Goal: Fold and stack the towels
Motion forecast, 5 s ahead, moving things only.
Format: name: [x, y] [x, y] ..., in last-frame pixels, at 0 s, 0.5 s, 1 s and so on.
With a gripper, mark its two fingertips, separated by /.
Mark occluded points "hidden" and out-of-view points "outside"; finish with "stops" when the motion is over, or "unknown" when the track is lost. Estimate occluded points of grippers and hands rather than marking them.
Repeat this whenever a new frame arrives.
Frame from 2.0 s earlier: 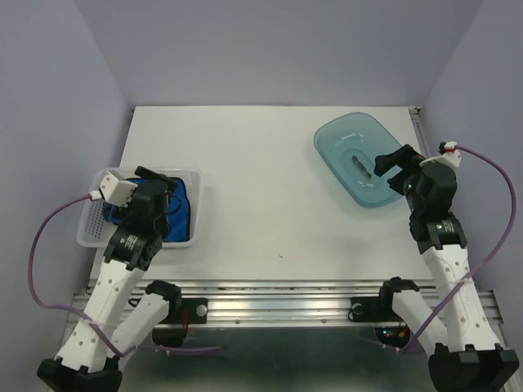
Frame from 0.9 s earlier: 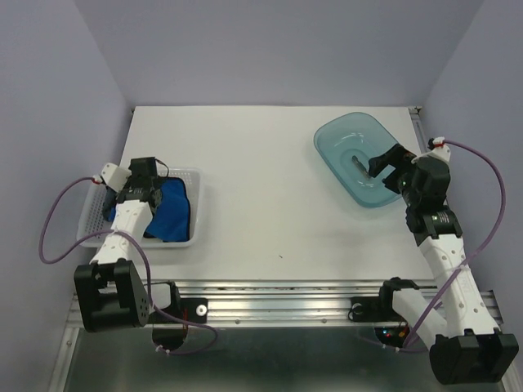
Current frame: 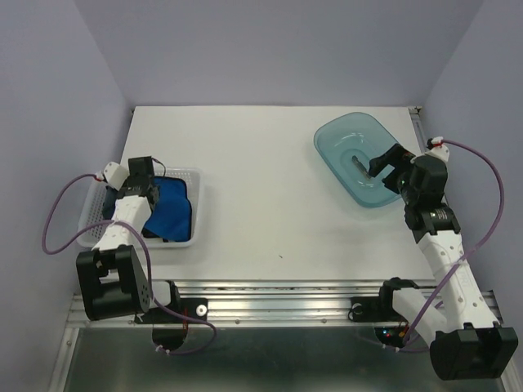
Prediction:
blue towel with black trim: [158, 207] [184, 180] [219, 144] [172, 164] [148, 187] [144, 211] [144, 212] [144, 212] [143, 210] stops
yellow and dark grey towel: [167, 214] [185, 200] [209, 181] [198, 184] [183, 191] [166, 204] stops
robot's left gripper: [146, 197]/[146, 197] [138, 160]/[138, 160] [202, 122]/[202, 122] [154, 134]/[154, 134] [103, 158]/[103, 158] [128, 189]/[145, 165] [134, 200]/[149, 175] [127, 204]/[139, 181] [128, 187]/[128, 187] [121, 198]/[134, 171] [129, 186]/[129, 186]

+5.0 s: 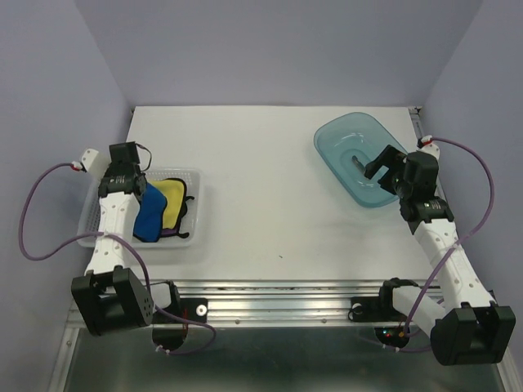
blue towel with black trim: [142, 208] [134, 170] [128, 144] [214, 151] [260, 173] [263, 194] [265, 206] stops
robot's left gripper: [129, 186]/[129, 186] [115, 140]/[115, 140] [108, 98]/[108, 98] [220, 110]/[220, 110] [221, 199]/[246, 191] [224, 229]/[247, 220] [233, 234]/[254, 227] [243, 231]/[256, 227] [252, 228]/[252, 228] [248, 231]/[248, 231] [246, 229]/[246, 229]
robot's right gripper: [369, 164]/[392, 177] [370, 164]/[393, 177] [370, 163]/[393, 176] [368, 164]/[391, 176] [351, 166]/[374, 174] [291, 199]/[316, 197] [280, 208]/[300, 206] [280, 211]/[296, 210] [283, 214]/[294, 213] [283, 213]/[288, 213] [285, 215]/[285, 215]

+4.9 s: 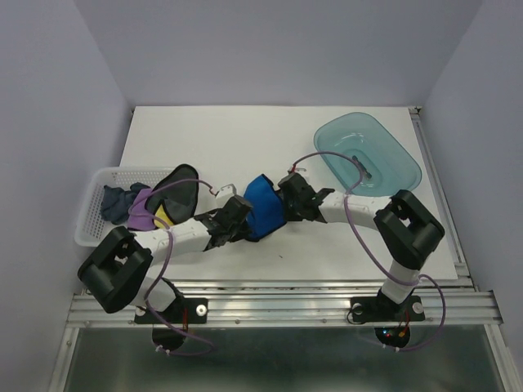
blue towel with black trim: [265, 208] [266, 202] [262, 194] [266, 143] [283, 196] [287, 212] [287, 212] [288, 212] [286, 215] stops
robot's left gripper: [247, 231]/[247, 231] [240, 210]/[240, 210] [236, 171]/[236, 171] [232, 115]/[232, 115] [242, 226]/[268, 225] [241, 235]/[267, 230] [240, 250]/[263, 243] [251, 247]/[259, 244] [252, 249]/[252, 249] stops
robot's right gripper: [285, 215]/[285, 215] [293, 193]/[293, 193] [300, 174]/[300, 174] [306, 122]/[306, 122] [324, 221]/[337, 224] [320, 223]/[346, 228] [322, 224]/[348, 230] [322, 221]/[348, 228] [323, 223]/[349, 229] [320, 233]/[341, 238] [327, 239]/[337, 241]

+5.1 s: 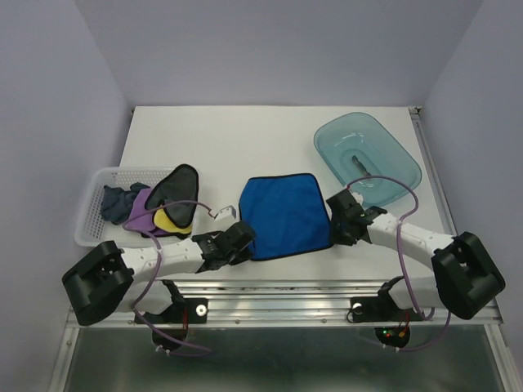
blue towel with black trim: [284, 216] [284, 214] [284, 226] [290, 226] [287, 219] [282, 211] [279, 209] [279, 209] stops
robot's left gripper: [249, 253]/[249, 253] [249, 245]/[249, 245] [244, 212]/[244, 212] [248, 206]/[248, 206] [233, 176]/[233, 176] [234, 176]/[234, 176] [235, 202]/[235, 202] [237, 212]/[237, 212] [237, 218]/[237, 218] [240, 219]/[240, 219] [238, 223]/[238, 223]
robot's right gripper: [330, 239]/[336, 241] [330, 230]/[330, 230] [336, 201]/[336, 201] [342, 199]/[342, 199] [329, 182]/[329, 182] [324, 179]/[324, 179] [326, 199]/[326, 199] [323, 211]/[323, 211] [323, 214]/[323, 214] [323, 215]/[323, 215] [324, 219]/[324, 219]

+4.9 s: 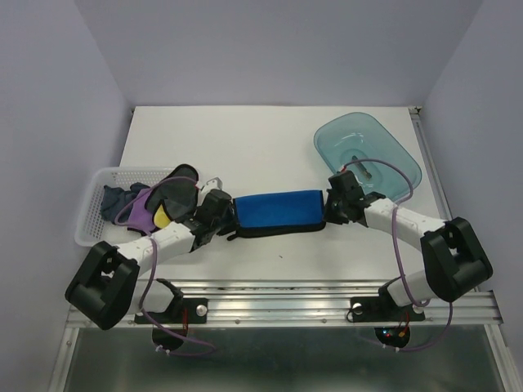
blue towel with black trim: [279, 213] [280, 215] [280, 215] [281, 214] [284, 213] [276, 214] [274, 216] [273, 218] [271, 219] stops
robot's left gripper: [238, 222]/[238, 222] [230, 227]/[250, 220] [228, 224]/[248, 217] [233, 222]/[241, 220] [247, 221]/[247, 221] [252, 222]/[252, 222] [253, 222]/[253, 222] [252, 224]/[252, 224] [252, 224]/[252, 224] [251, 225]/[251, 225] [243, 227]/[247, 225]
robot's right gripper: [324, 218]/[324, 218] [321, 220]/[329, 221] [320, 215]/[330, 216] [321, 216]/[324, 216] [326, 211]/[326, 211] [300, 197]/[300, 197] [271, 212]/[271, 212] [261, 224]/[261, 224] [253, 223]/[253, 223] [253, 226]/[254, 225] [241, 221]/[254, 218]

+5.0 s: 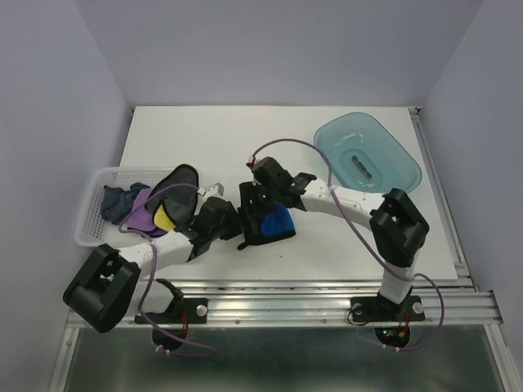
robot's left gripper: [243, 226]/[247, 224] [237, 222]/[251, 217] [254, 210]/[270, 206] [260, 205]/[268, 203] [259, 204]/[259, 204] [248, 203]/[248, 203] [239, 209]/[239, 209] [237, 213]/[248, 209] [233, 219]/[247, 214] [238, 224]/[244, 222] [246, 216]/[247, 216]
robot's right gripper: [239, 219]/[253, 216] [259, 196]/[273, 195] [296, 189]/[310, 191] [301, 190]/[315, 192] [297, 195]/[308, 196] [282, 206]/[287, 206] [276, 219]/[281, 219] [277, 219]/[282, 219] [272, 222]/[276, 221] [275, 233]/[279, 232] [270, 199]/[291, 190]

